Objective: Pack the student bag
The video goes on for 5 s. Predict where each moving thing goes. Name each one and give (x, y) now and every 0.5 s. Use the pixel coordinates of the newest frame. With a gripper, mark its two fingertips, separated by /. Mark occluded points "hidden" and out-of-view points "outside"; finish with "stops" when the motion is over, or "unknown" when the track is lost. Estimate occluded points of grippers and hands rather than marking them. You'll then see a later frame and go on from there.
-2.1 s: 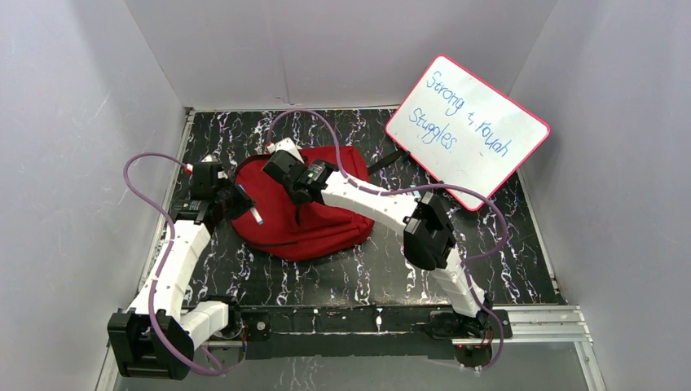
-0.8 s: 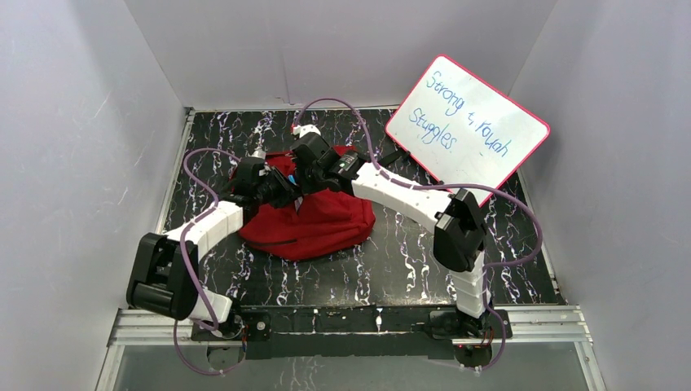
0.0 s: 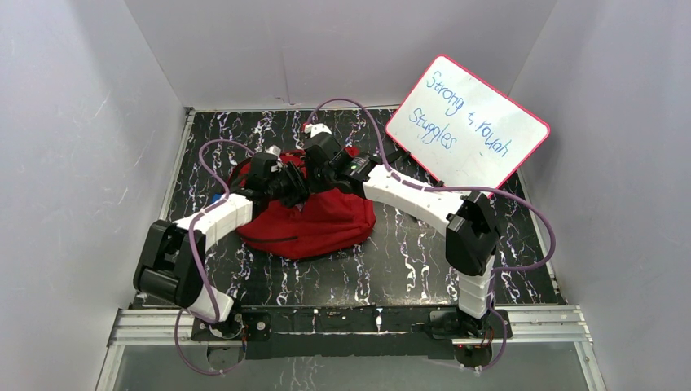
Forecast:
robot's left gripper: (310, 196)/(317, 190) (287, 193)/(298, 187) (279, 202)/(292, 196) (283, 206)/(296, 200) (288, 218)/(299, 213) (293, 219)/(297, 217) (289, 218)/(289, 218) (291, 213)/(291, 213) stops
robot's right gripper: (308, 185)/(309, 185) (308, 187)/(308, 187) (310, 196)/(312, 196) (310, 203)/(316, 201) (310, 202)/(316, 201) (309, 203)/(314, 202) (300, 209)/(306, 207) (297, 206)/(303, 205) (300, 197)/(312, 194) (314, 177)/(328, 175) (308, 158)/(323, 161)

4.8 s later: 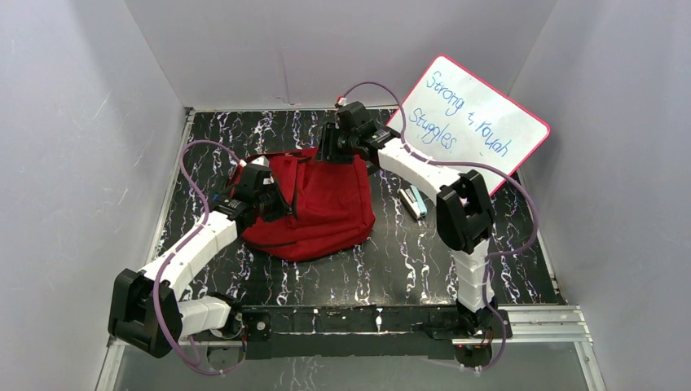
robot's left gripper: (292, 210)/(292, 210) (292, 210)/(292, 210) (292, 210)/(292, 209) (292, 210)/(292, 209) (287, 204)/(295, 200) (271, 178)/(288, 166) (278, 169)/(294, 157) (281, 165)/(292, 154) (289, 162)/(292, 159) stops
robot's right gripper: (313, 160)/(327, 161) (301, 149)/(314, 153) (302, 153)/(311, 158) (305, 157)/(306, 158) (305, 159)/(305, 159) (304, 155)/(304, 155) (303, 160)/(303, 160) (303, 161)/(303, 161) (303, 162)/(303, 162) (303, 162)/(303, 162) (305, 170)/(305, 170)

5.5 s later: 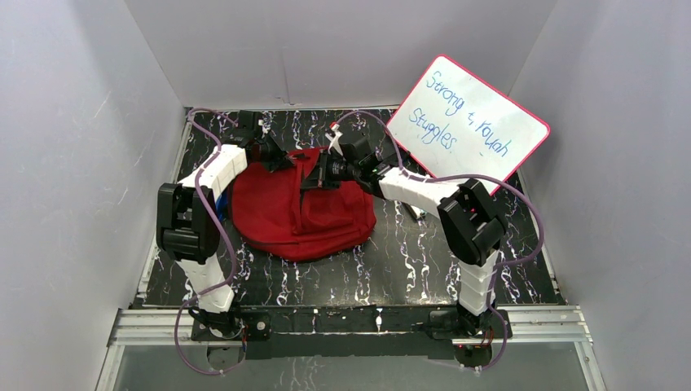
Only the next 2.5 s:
robot's left gripper: (292, 163)/(292, 163) (289, 168)/(289, 168) (285, 170)/(285, 170) (285, 170)/(285, 170) (253, 147)/(263, 141) (226, 191)/(246, 181)
robot's right gripper: (301, 187)/(301, 187) (303, 207)/(303, 207) (307, 234)/(307, 234) (308, 235)/(310, 235) (314, 216)/(330, 213) (362, 182)/(389, 176)

